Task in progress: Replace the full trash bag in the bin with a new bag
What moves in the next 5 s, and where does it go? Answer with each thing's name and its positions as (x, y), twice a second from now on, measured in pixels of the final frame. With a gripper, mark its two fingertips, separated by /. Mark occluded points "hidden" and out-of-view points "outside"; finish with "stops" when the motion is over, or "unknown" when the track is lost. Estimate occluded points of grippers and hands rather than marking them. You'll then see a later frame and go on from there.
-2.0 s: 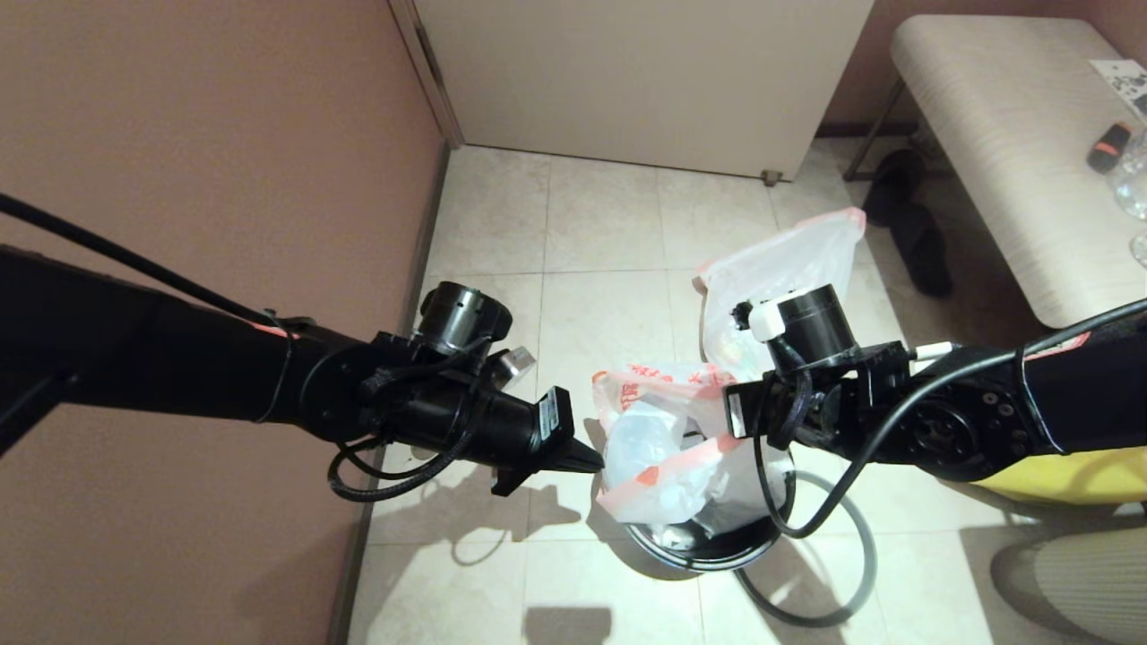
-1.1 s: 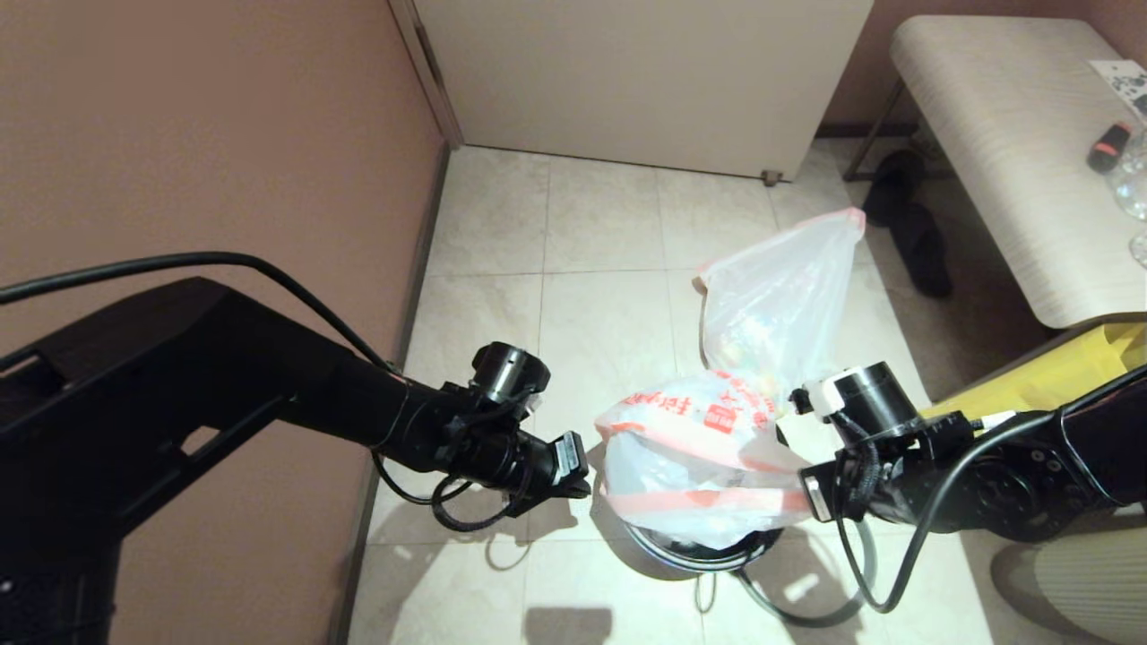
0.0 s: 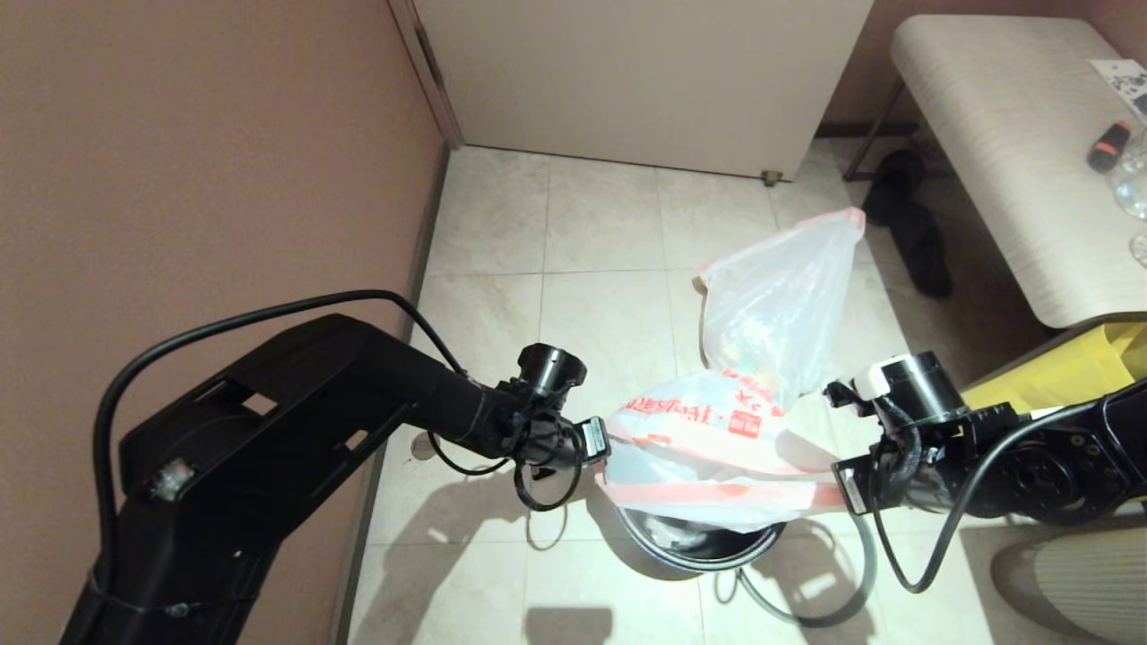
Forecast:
white trash bag with red print: (708, 453) (711, 457) (709, 463) (706, 469) (703, 475) (692, 446) (682, 417) (677, 405) stops
round black trash bin: (695, 487) (695, 487) (695, 487) (695, 487) (695, 487) (687, 461) (679, 435) (676, 425) stops
robot's left gripper: (593, 457)/(594, 457) (604, 461)/(605, 460) (608, 464)/(609, 464) (607, 464)/(608, 464) (606, 462)/(607, 462) (606, 463)/(607, 463) (605, 459)/(606, 458) (615, 447)/(616, 447) (607, 440)/(613, 438) (588, 447)/(630, 433) (590, 452)/(629, 439)
robot's right gripper: (862, 470)/(864, 470) (870, 490)/(872, 490) (872, 538)/(873, 537) (830, 554)/(832, 554) (799, 522)/(800, 521) (776, 468)/(778, 468) (766, 437)/(767, 437) (772, 428)/(773, 427) (769, 437)/(771, 437) stops

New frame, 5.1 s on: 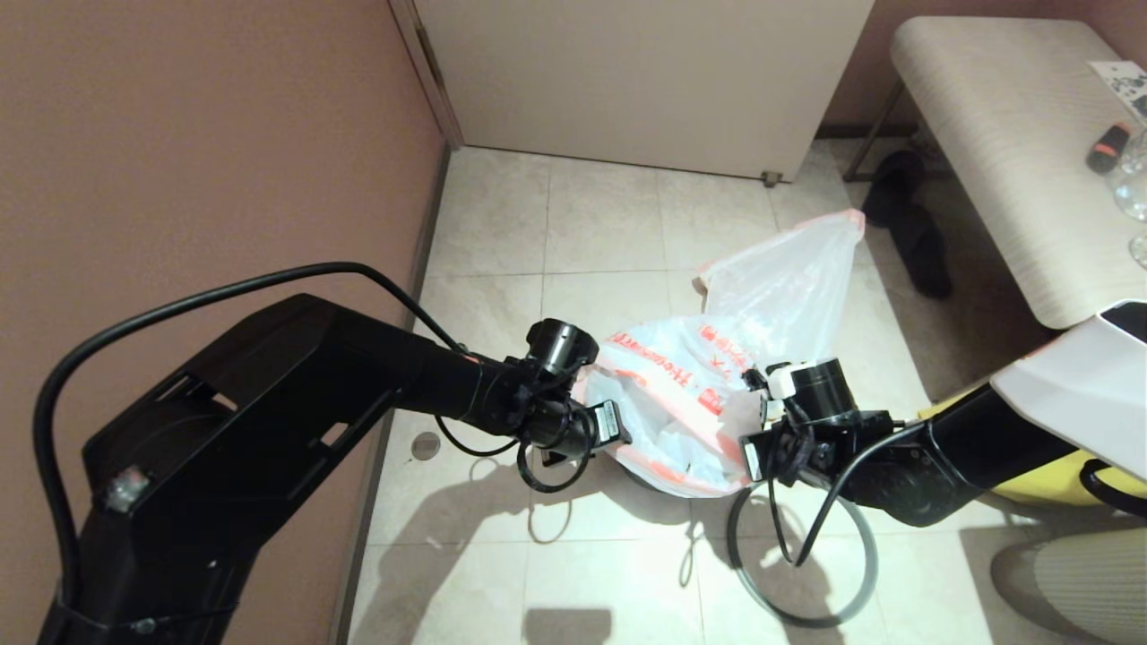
robot's left gripper: (592, 451)/(626, 440) (611, 459)/(612, 458) (610, 480)/(611, 480) (601, 478)/(602, 478) (591, 471)/(603, 467) (573, 455)/(620, 441) (593, 440)/(627, 429) (609, 437)/(617, 435) (606, 437)/(614, 435) stops
robot's right gripper: (762, 438)/(764, 438) (762, 438)/(763, 438) (760, 441)/(761, 440) (755, 443)/(757, 443) (756, 444)/(757, 444) (758, 445)/(760, 445) (762, 446)/(763, 446) (763, 445)/(764, 444) (754, 456)/(786, 450) (742, 474)/(797, 462) (756, 472)/(823, 458)

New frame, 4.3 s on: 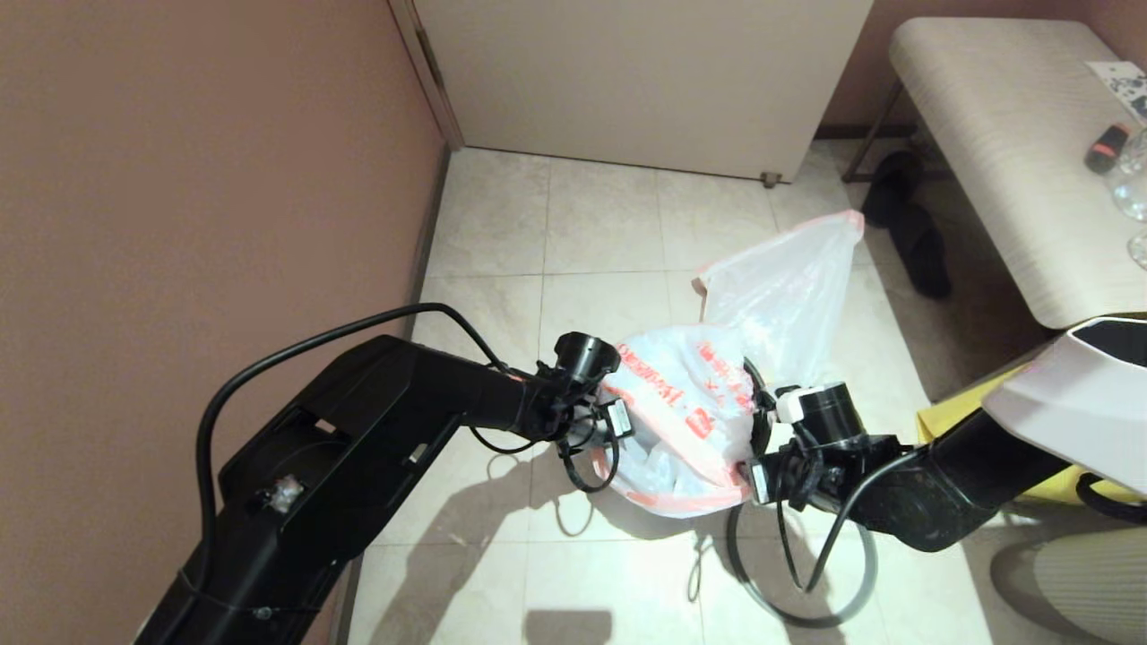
robot's right gripper: (745, 469)/(795, 459) (752, 479)/(815, 466) (759, 482)/(830, 467) (741, 487)/(807, 473) (760, 461)/(826, 452) (787, 430)/(857, 426) (778, 444)/(851, 438) (767, 476)/(836, 467) (754, 470)/(776, 465) (753, 461)/(754, 461) (775, 454)/(776, 454)

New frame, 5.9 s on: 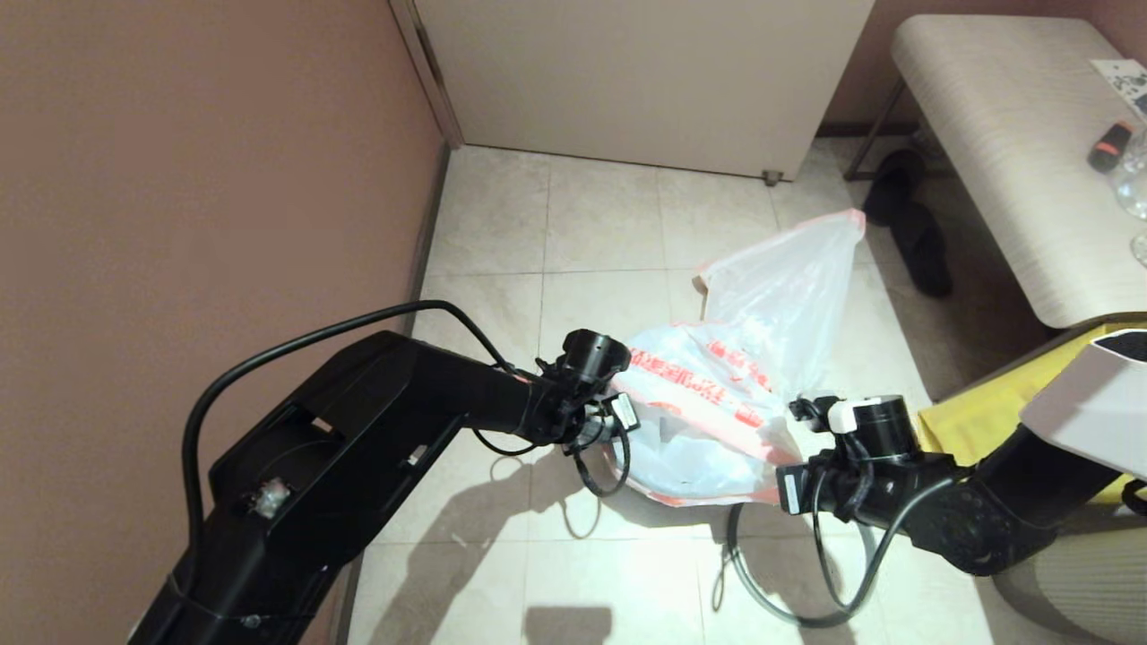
white trash bag with red print: (695, 416) (694, 415) (694, 414) (696, 419) (699, 424) (704, 430) (712, 441) (723, 469) (732, 489) (736, 509) (744, 541)
round black trash bin: (688, 426) (688, 426) (688, 426) (692, 435) (696, 443) (703, 450) (714, 465) (726, 491) (734, 509) (738, 523) (742, 546)
robot's left gripper: (609, 427)/(616, 424) (609, 427)/(616, 424) (612, 433)/(620, 430) (619, 446)/(627, 445) (631, 465)/(640, 464) (638, 476)/(647, 476) (644, 484)/(653, 484) (648, 510)/(657, 511) (647, 528)/(657, 530) stops
robot's right gripper: (783, 473)/(784, 473) (761, 465)/(763, 465) (777, 431)/(778, 431) (777, 410)/(778, 410) (773, 394)/(774, 394) (776, 383)/(777, 382) (784, 372)/(786, 372) (790, 358)/(792, 358) (771, 366)/(773, 366) (755, 379)/(756, 379) (736, 385)/(737, 385)

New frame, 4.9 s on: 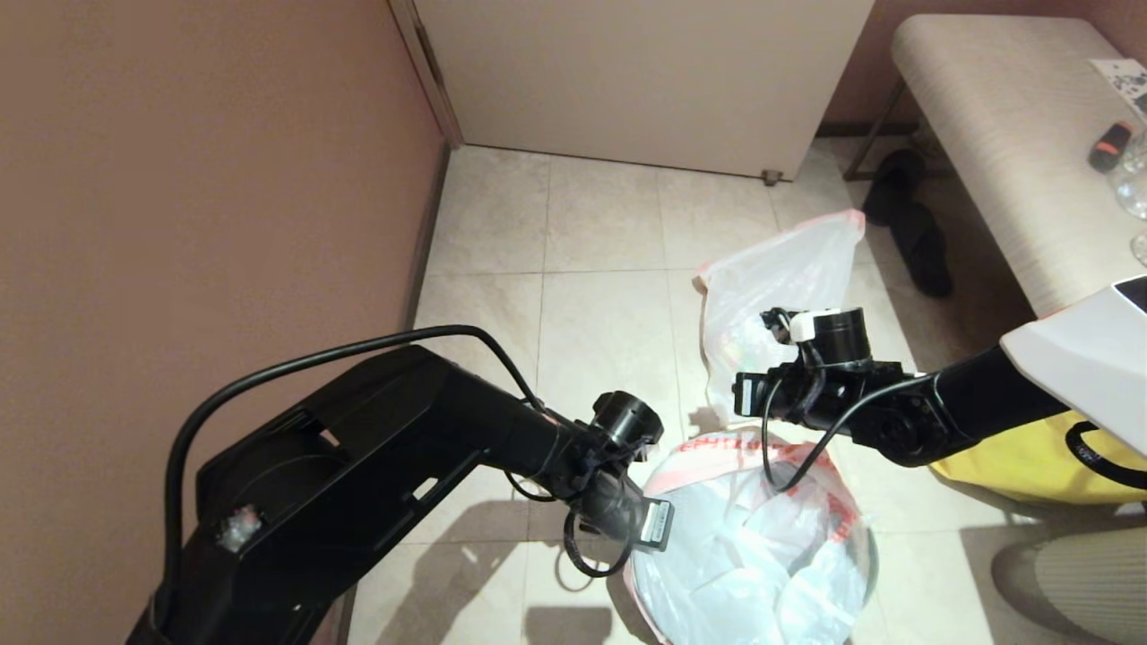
white trash bag with red print: (744, 541) (744, 539) (742, 535) (740, 531) (737, 523) (740, 527) (741, 527) (743, 527) (739, 521) (718, 477) (689, 432)
round black trash bin: (742, 546) (742, 543) (740, 538) (738, 535) (735, 529) (738, 532) (739, 532) (741, 533) (736, 525) (714, 486) (685, 445)
robot's left gripper: (648, 537)/(657, 539) (647, 534)/(656, 536) (645, 529)/(654, 531) (643, 524)/(652, 526) (643, 520)/(651, 522) (643, 522)/(653, 524) (643, 522)/(653, 524) (650, 509)/(659, 511) (649, 482)/(657, 483) (641, 470)/(650, 470) (601, 411)/(609, 410)
robot's right gripper: (736, 386)/(738, 386) (757, 386)/(758, 386) (759, 459)/(761, 459) (755, 455)/(757, 455) (740, 427)/(741, 427) (737, 406)/(739, 406) (728, 413)/(730, 413) (752, 402)/(753, 402) (768, 422)/(769, 422) (783, 382)/(784, 383) (855, 359)/(856, 360)

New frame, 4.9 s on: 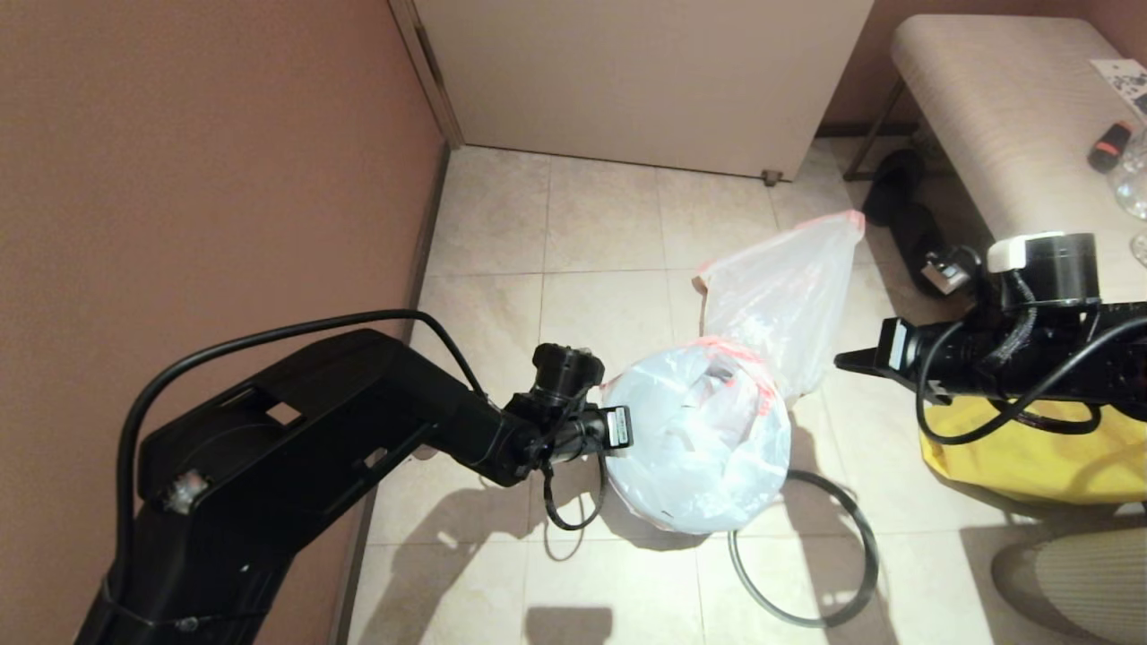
white trash bag with red print: (695, 437) (672, 419) (648, 400) (643, 398) (642, 398) (642, 398) (610, 411) (585, 427) (573, 434) (597, 423) (642, 401)
round black trash bin: (692, 450) (668, 431) (645, 413) (642, 410) (642, 410) (642, 410) (612, 425) (590, 437) (580, 443) (601, 432) (642, 412)
robot's left gripper: (614, 424)/(622, 424) (576, 394)/(583, 393) (552, 393)/(583, 387) (547, 365)/(595, 357) (619, 319)/(620, 319) (633, 410)/(634, 410) (598, 452)/(599, 452) (578, 476)/(579, 477) (590, 479)/(591, 479) (603, 458)/(604, 458) (628, 418)/(629, 418)
robot's right gripper: (836, 360)/(837, 361) (883, 377)/(885, 378) (901, 404)/(902, 405) (909, 415)/(910, 416) (911, 455)/(913, 455) (898, 478)/(900, 479) (897, 493)/(898, 494) (900, 506)/(901, 507) (900, 515)/(901, 516) (902, 515)/(904, 515) (906, 505)/(907, 506)

